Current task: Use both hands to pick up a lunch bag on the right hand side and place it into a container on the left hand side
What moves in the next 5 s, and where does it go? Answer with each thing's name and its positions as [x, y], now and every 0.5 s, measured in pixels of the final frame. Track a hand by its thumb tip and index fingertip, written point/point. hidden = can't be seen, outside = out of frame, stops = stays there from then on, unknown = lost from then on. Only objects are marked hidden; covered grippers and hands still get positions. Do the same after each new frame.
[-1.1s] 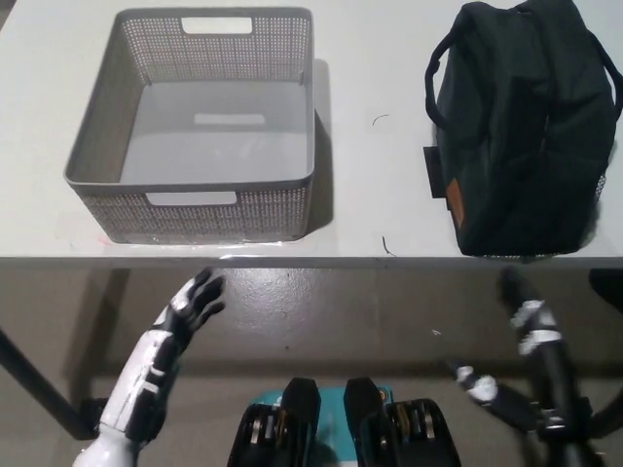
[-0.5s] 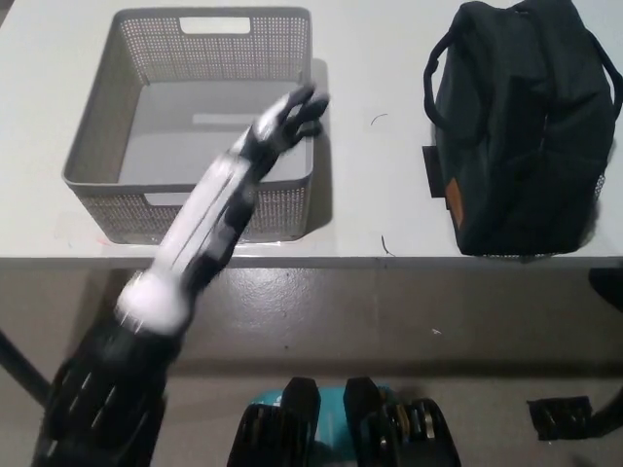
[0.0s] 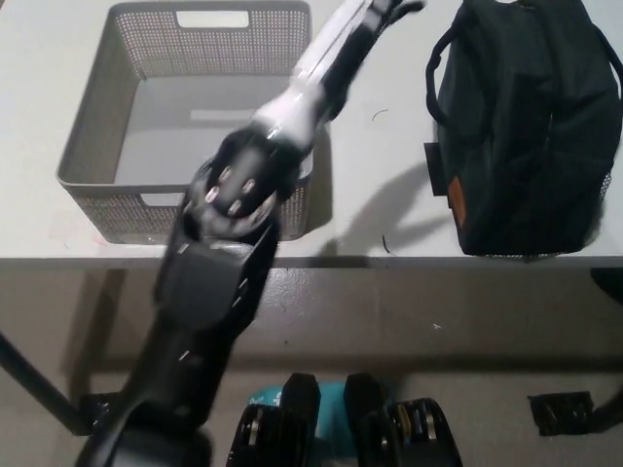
black lunch bag: [526, 128] [526, 128] [526, 128] [526, 128] [526, 129] [527, 129] [527, 114] [530, 59] [494, 12] [382, 0] [200, 0]
left hand: [391, 0]/[421, 0] [413, 0]/[438, 0] [404, 0]/[420, 3] [425, 14]/[427, 27] [471, 72]/[477, 88] [496, 86]/[502, 102] [498, 58]/[507, 77] [495, 3]/[505, 22] [458, 0]/[477, 0] outside outside
right hand: outside outside outside [619, 113]/[618, 45] [598, 118]/[609, 47] [576, 121]/[604, 44] [568, 102]/[597, 33] [569, 35]/[599, 0] [550, 0]/[579, 0] outside outside

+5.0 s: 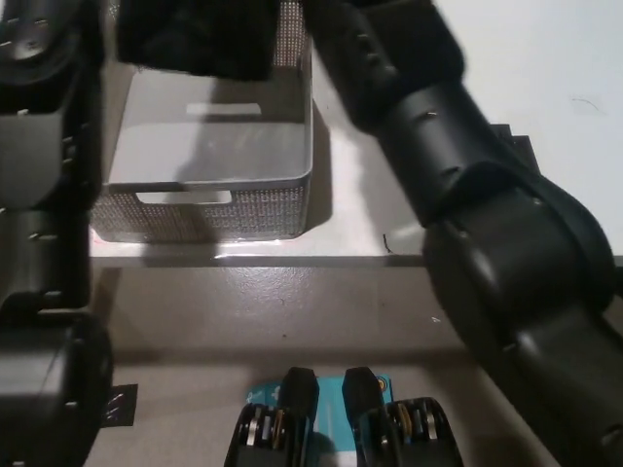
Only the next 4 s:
black lunch bag: [200, 0] [156, 5] [190, 47] [184, 84] [175, 86] [200, 83] [193, 86] [200, 88] [200, 88]
left hand: outside [63, 0]/[83, 0] [112, 0]/[131, 0] [108, 14]/[125, 4] [83, 21]/[97, 4] [5, 0]/[29, 0] outside [45, 322]/[124, 270] [128, 357]/[178, 331]
right hand: outside outside [222, 0]/[238, 0] [284, 72]/[302, 11] [391, 82]/[395, 29] [423, 115]/[463, 17] [443, 203]/[484, 92] [468, 375]/[512, 272] [448, 405]/[488, 338]

